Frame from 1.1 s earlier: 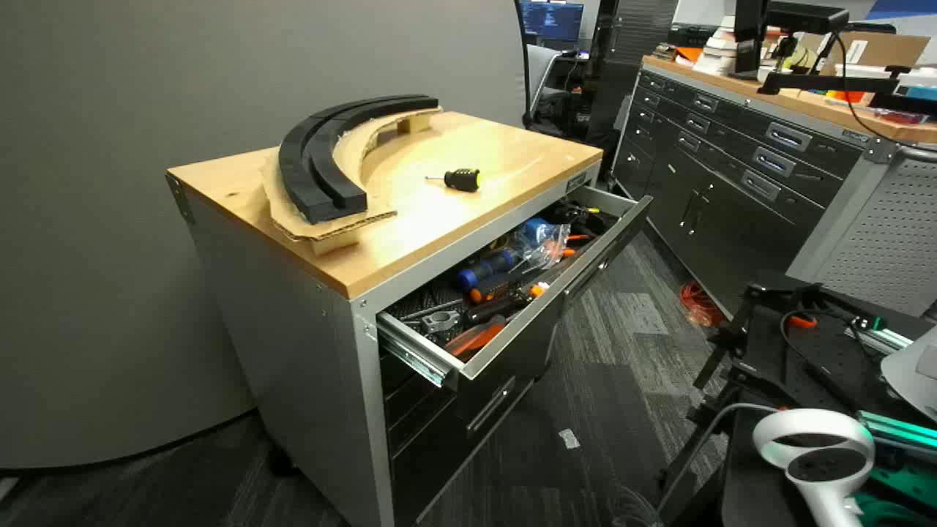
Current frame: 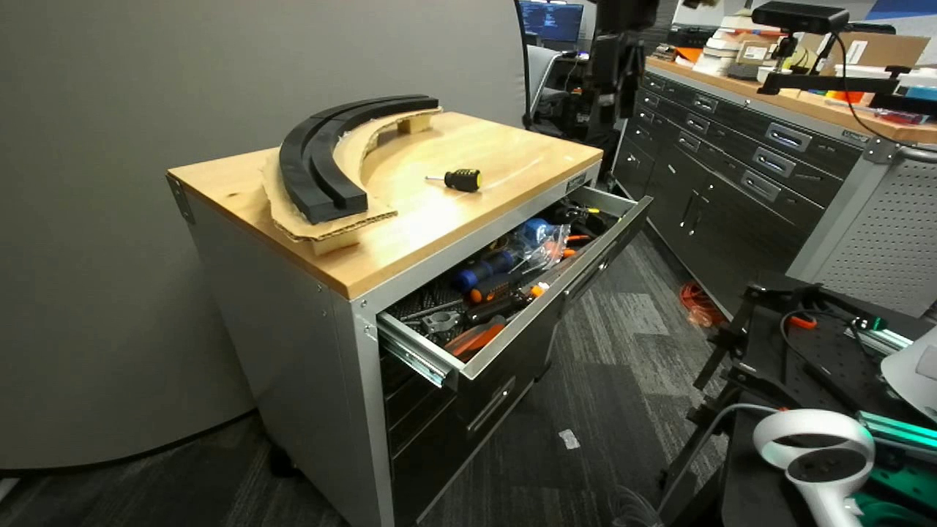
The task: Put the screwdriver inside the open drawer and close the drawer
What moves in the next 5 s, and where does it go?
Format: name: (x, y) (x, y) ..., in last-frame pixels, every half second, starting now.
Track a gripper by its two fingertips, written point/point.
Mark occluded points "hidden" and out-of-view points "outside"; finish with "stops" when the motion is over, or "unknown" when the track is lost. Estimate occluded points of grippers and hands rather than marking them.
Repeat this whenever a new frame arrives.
black and yellow screwdriver: (457, 180) (457, 180) (457, 180) (459, 180) (459, 180) (458, 180) (457, 180) (457, 180) (464, 180) (491, 183) (519, 193)
gripper: (624, 119)/(607, 126) (516, 162)/(492, 173) (494, 168)/(468, 179) (487, 185)/(476, 191) (487, 182)/(476, 186) (503, 165)/(471, 173) (493, 161)/(452, 163) (481, 173)/(436, 172) (488, 185)/(452, 186) (497, 190)/(479, 192) (545, 188)/(528, 193)

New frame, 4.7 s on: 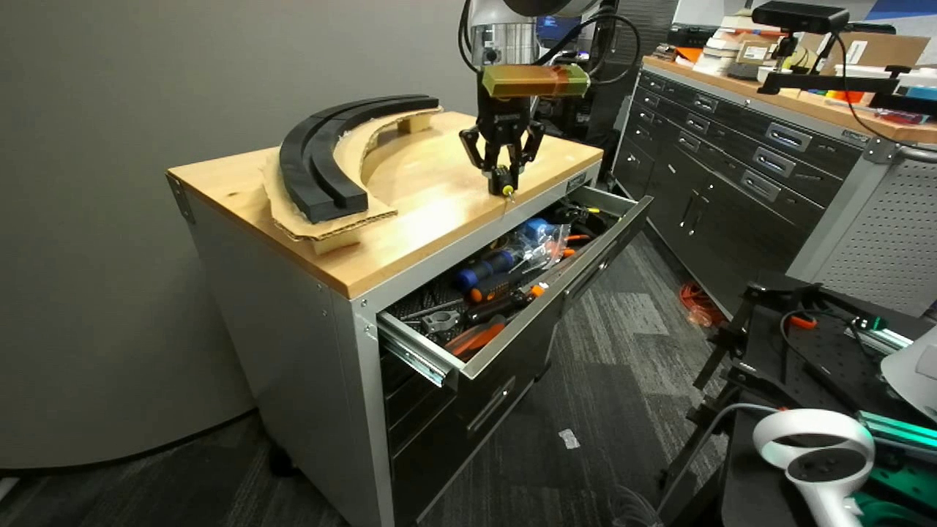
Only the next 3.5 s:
black and yellow screwdriver: (502, 184) (527, 198) (552, 211) (562, 217) (562, 217) hidden hidden hidden
black metal tool drawer: (515, 284) (515, 284) (515, 284) (515, 284) (511, 283) (498, 278) (482, 274) (477, 274)
gripper: (513, 189)/(495, 193) (554, 192)/(536, 198) (594, 201)/(555, 216) (662, 196)/(634, 215) (633, 237)/(622, 245) (594, 239)/(594, 239) (562, 233)/(561, 233) (549, 234)/(549, 234)

